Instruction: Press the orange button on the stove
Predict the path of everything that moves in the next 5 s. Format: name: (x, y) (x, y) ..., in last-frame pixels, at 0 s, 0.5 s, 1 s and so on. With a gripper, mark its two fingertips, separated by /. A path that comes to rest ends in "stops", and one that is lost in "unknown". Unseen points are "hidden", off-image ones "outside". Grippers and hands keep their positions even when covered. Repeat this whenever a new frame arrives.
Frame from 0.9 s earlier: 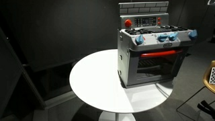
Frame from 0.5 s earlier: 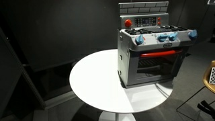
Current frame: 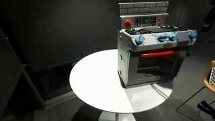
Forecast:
black robot gripper: (203, 31)/(208, 30) (188, 20)/(194, 19) (172, 18)/(179, 16) (164, 18)/(171, 16) (162, 19)/(170, 16) (161, 19)/(171, 16) (162, 19)/(172, 16) (162, 19)/(172, 16) (162, 20)/(172, 17) (161, 20)/(170, 18) (160, 21)/(169, 18)

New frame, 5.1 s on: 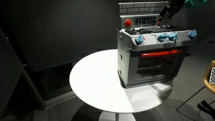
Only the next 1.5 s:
black robot gripper: (159, 21)/(169, 18) (165, 20)/(175, 18) (187, 12)/(197, 11) (201, 8)/(212, 6)

